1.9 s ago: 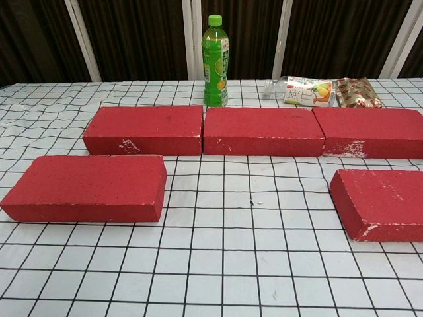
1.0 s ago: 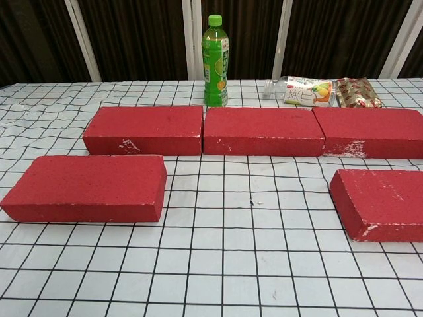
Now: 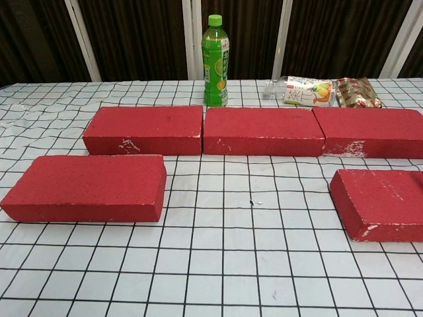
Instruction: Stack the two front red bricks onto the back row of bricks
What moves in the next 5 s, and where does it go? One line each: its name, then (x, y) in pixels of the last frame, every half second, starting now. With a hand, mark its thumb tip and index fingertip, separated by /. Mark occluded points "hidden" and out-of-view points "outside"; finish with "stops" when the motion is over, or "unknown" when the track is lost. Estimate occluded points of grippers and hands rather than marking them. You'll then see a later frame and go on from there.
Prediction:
red brick: (419, 205) (419, 205) (419, 205) (419, 205) (417, 205) (410, 171) (373, 122) (321, 103) (297, 103) (299, 105) (305, 109)
right robot hand: outside outside (422, 229)/(388, 162) (422, 232)/(382, 166) (420, 232)/(382, 170) (409, 195)/(376, 137) (367, 141)/(339, 94) (309, 115)/(295, 78) (283, 115)/(273, 80) (286, 117)/(275, 83) (291, 120)/(280, 86)

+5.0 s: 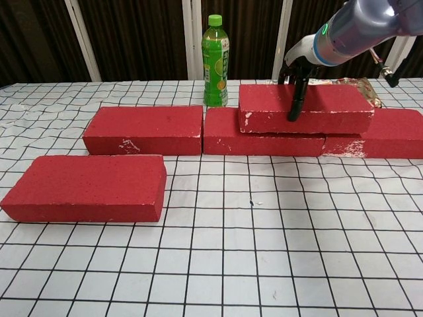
right robot hand: (291, 120)/(280, 86) (293, 124)/(282, 90) (291, 125)/(280, 90) (291, 124)/(280, 89) (293, 125)/(281, 90) (294, 127)/(280, 89) (294, 124)/(279, 86) (298, 116)/(281, 76) (342, 81)/(319, 32) outside outside

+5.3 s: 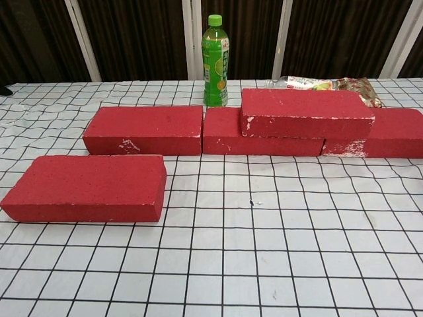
red brick: (88, 189) (88, 189) (88, 189) (88, 189) (89, 188) (91, 184) (92, 157) (103, 98) (120, 83) (137, 92) (153, 97)
left robot hand: (0, 168)/(11, 93) (12, 192)/(49, 117) (36, 205)/(81, 134) (51, 208)/(91, 142) (58, 213)/(98, 150) (66, 212)/(102, 150) (68, 182)/(102, 123) (81, 118)/(111, 67) (101, 99)/(123, 57) (118, 107)/(138, 67) (135, 113)/(153, 73)

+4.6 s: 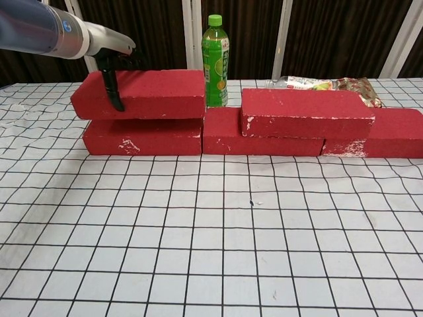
red brick: (141, 95) (156, 98) (159, 101) (165, 106) (171, 107) (174, 108) (176, 110) stops
left robot hand: (122, 110)/(142, 70) (138, 114)/(156, 73) (141, 116)/(159, 77) (146, 120)/(168, 81) (153, 122)/(174, 83) (156, 124)/(176, 84) (158, 125)/(178, 86) stops

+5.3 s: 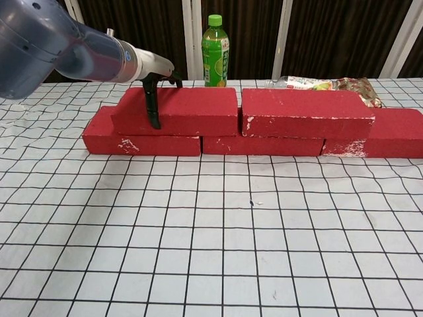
left robot hand: (158, 128)/(180, 88) (158, 127)/(180, 87) (160, 126)/(181, 86) (162, 127)/(183, 86) (163, 127)/(183, 85) (163, 126)/(183, 82) (162, 122)/(183, 78) (144, 97)/(165, 45) (102, 76)/(122, 23) (64, 103)/(84, 63) (79, 129)/(105, 94)

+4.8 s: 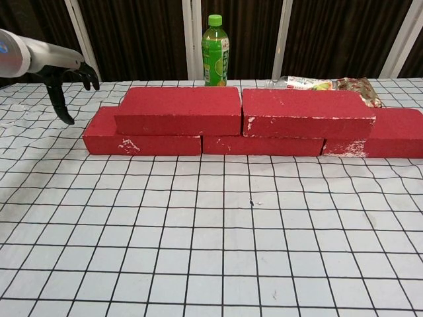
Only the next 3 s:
left robot hand: (71, 124)/(97, 89) (91, 137)/(117, 102) (100, 136)/(124, 100) (104, 135)/(128, 99) (106, 135)/(130, 99) (90, 129)/(116, 86) outside

